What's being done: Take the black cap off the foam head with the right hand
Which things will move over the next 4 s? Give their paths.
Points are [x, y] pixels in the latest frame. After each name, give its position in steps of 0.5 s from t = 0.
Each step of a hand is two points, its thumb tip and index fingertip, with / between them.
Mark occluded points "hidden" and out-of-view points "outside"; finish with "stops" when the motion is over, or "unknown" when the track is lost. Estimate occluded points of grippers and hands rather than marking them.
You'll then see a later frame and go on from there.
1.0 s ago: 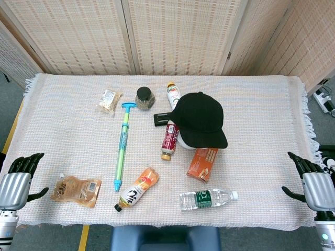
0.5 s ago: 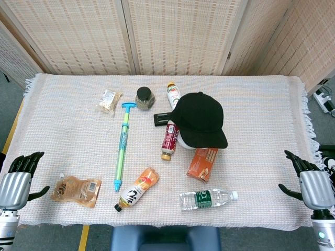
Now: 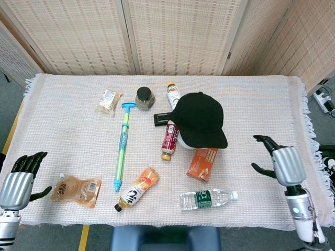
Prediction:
black baseball cap: [199, 120] [199, 120] [197, 121] [199, 113] [203, 101] [220, 90] [244, 104] [246, 119] [247, 128]
left robot hand: [51, 187]/[47, 153] [52, 188]/[49, 153] [52, 188]/[48, 154] [55, 189]/[52, 154] [58, 188]/[55, 154] [60, 189]/[59, 154] stops
right robot hand: [252, 164]/[254, 136] [218, 157]/[220, 131] [211, 149]/[213, 135] [215, 135]/[216, 125] [221, 116]/[220, 105] [231, 102]/[229, 91] [253, 111]/[250, 101] [248, 133]/[245, 122] [246, 132]/[241, 116]

